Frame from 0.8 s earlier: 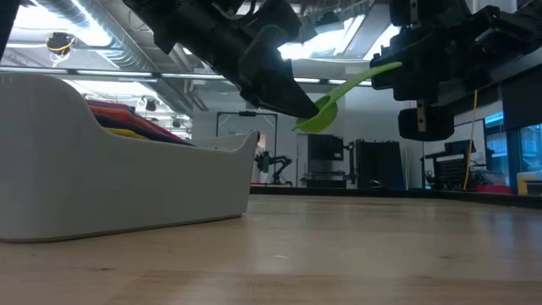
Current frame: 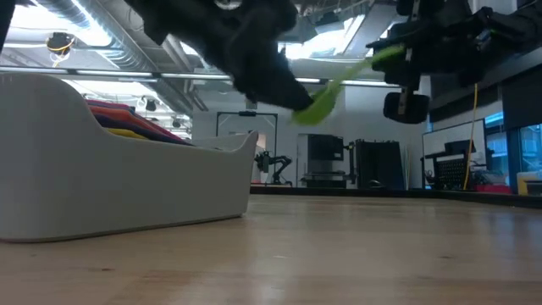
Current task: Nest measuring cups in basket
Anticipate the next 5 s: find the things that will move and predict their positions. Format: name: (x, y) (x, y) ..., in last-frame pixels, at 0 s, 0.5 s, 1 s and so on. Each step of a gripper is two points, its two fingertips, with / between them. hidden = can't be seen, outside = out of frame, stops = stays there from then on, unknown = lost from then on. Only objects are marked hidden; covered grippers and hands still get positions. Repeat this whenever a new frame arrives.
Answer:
green measuring cup: (335, 91) (292, 7) hidden (138, 12) (107, 86) (114, 115) (114, 118) (121, 123) (144, 130) stops
robot's left gripper: (314, 111)/(314, 111) outside outside (115, 29)/(115, 28) (76, 101)/(77, 100) (77, 132)/(79, 131) (88, 136)/(99, 130) (88, 106)/(99, 97) (142, 41)/(150, 26) (194, 37)/(200, 22) (264, 28)/(266, 17)
robot's right gripper: (368, 47)/(367, 57) (346, 77)/(345, 84) (342, 87)/(341, 91) (342, 86)/(341, 91) (342, 86)/(341, 91) (342, 86)/(341, 91) (342, 86)/(341, 91) (355, 48)/(352, 54) outside outside (458, 20)/(451, 26)

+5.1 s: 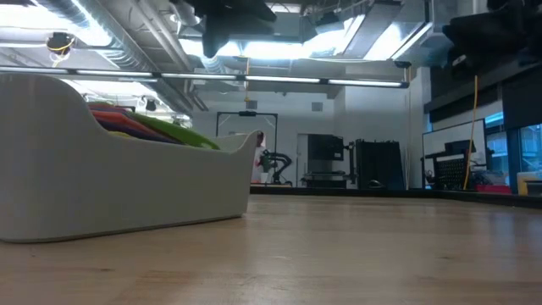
robot's left gripper: (270, 29)/(273, 19) (276, 39)/(279, 32) (275, 40)/(277, 35) outside outside (125, 25)/(122, 20) (135, 42)/(131, 38) (144, 61)/(140, 57) (146, 66)/(142, 63) (146, 74)/(142, 70) (146, 73)/(142, 70)
robot's right gripper: (453, 22)/(446, 28) (432, 43)/(427, 49) (431, 54)/(427, 59) stops

